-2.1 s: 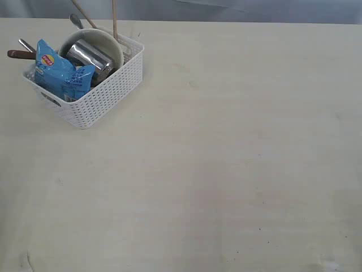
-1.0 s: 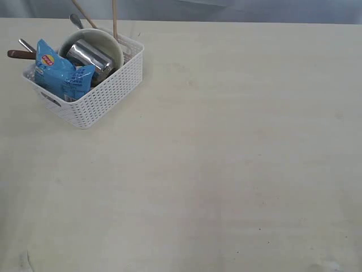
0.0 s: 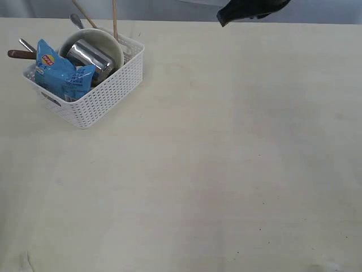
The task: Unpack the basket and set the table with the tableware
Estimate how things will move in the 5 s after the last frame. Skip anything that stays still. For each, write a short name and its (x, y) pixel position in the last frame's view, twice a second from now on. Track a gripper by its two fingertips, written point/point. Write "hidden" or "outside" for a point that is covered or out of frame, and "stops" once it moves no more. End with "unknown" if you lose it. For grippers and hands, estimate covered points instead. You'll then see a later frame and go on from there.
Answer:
blue chip bag: (61, 75) (61, 75) (61, 75) (60, 75) (59, 75) (59, 75) (53, 63) (113, 30) (245, 17) (251, 75) (246, 86)
robot's right gripper: (250, 13)/(250, 13) (182, 8)/(182, 8) (101, 41)/(118, 29) (64, 73)/(84, 53) (60, 88)/(80, 68) (65, 86)/(74, 78) (67, 78)/(67, 77) (93, 7)/(94, 6) (264, 3)/(265, 3) (258, 71)/(259, 71) (253, 81)/(273, 84)

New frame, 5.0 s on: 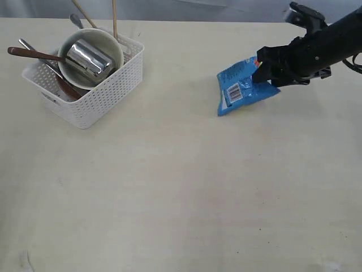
robot's right gripper: (253, 81)/(273, 84) (261, 49)/(271, 49) (237, 81)/(237, 81) (238, 69)/(238, 69) (195, 33)/(195, 33) (99, 45)/(117, 30) (66, 58)/(76, 26) (36, 64)/(43, 32) (30, 71)/(36, 45) (31, 57)/(34, 48) (24, 42)/(27, 32)

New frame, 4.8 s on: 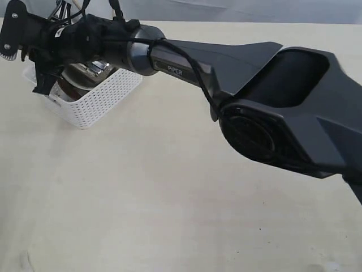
brown wooden spoon: hidden (51, 27) (162, 15) (273, 3) (297, 154) (287, 170) (281, 178) (283, 175) stops
robot's right gripper: (30, 55)/(32, 46) (15, 20)/(18, 10) outside outside (280, 118)/(290, 120) (273, 144)/(282, 145) (267, 144)/(276, 145) (254, 126)/(283, 129) (251, 91)/(279, 92) (230, 65)/(259, 64) (160, 30)/(187, 28)

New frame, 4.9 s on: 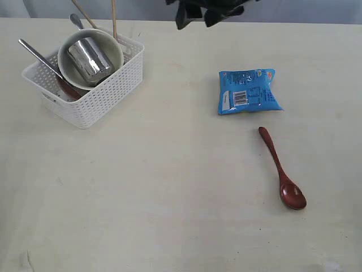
steel cup: (90, 61) (90, 61) (90, 61) (90, 61) (89, 62) (88, 63) (88, 63) (88, 63) (88, 63) (85, 56) (84, 34)
robot's right gripper: (174, 27)/(202, 25) (109, 44)/(134, 37) (82, 68)/(107, 51) (69, 62)/(95, 43) (70, 70)/(95, 52) (72, 75)/(97, 57) (72, 76)/(97, 59) (72, 75)/(97, 59) (71, 75)/(97, 59) (66, 61)/(93, 44) (57, 30)/(87, 10)

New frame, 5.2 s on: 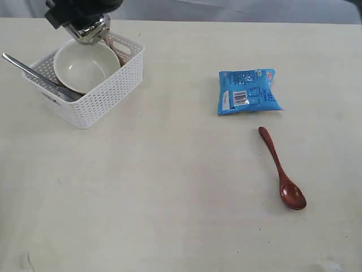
steel cup: (85, 22) (126, 10) (123, 54) (135, 65) (112, 45) (78, 43) (78, 45) (77, 41) (76, 40) (76, 43) (78, 43)
robot's left gripper: outside outside outside outside outside outside outside (55, 15)/(82, 17) (63, 25)/(88, 25) (86, 30)/(88, 29) (85, 29)/(86, 29)
robot's right gripper: (62, 21)/outside (113, 26)/(148, 3) (111, 72)/(147, 45) (122, 82)/(158, 57) (80, 24)/(118, 4) (68, 55)/(98, 41) (67, 53)/(97, 38) (66, 49)/(96, 32) (65, 45)/(95, 27) (76, 42)/(87, 35) (91, 39)/(91, 39)

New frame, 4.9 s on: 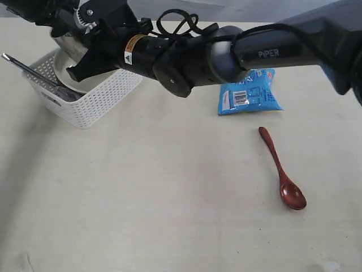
steel cup: (74, 42) (95, 45) (136, 99) (136, 93) (137, 88) stops
robot's left gripper: (85, 30)/(86, 30) (107, 33)/(109, 34) (148, 99)/(150, 100) (145, 100)/(147, 101) (144, 97)/(152, 104) (142, 84)/(161, 99) (135, 47)/(156, 63) outside/(90, 1) outside (58, 1)/outside (58, 6)/outside
robot's right gripper: (86, 40)/(86, 40) (166, 9)/(166, 9) outside outside stops

